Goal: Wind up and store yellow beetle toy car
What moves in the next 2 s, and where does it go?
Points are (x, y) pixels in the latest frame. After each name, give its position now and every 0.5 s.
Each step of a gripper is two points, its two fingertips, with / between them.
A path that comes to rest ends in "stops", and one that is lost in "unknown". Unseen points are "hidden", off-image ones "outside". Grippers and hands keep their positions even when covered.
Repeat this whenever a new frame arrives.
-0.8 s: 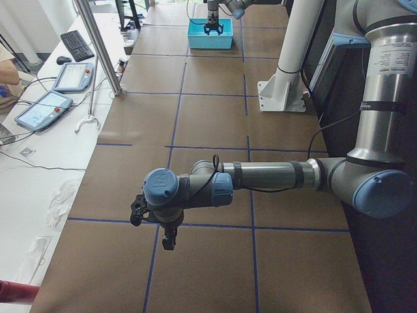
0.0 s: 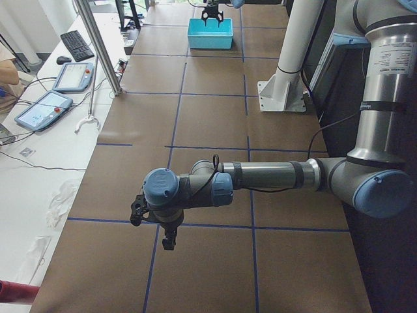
robot's right gripper: (217, 25)/(205, 24) (210, 2)/outside outside outside (206, 2)/outside

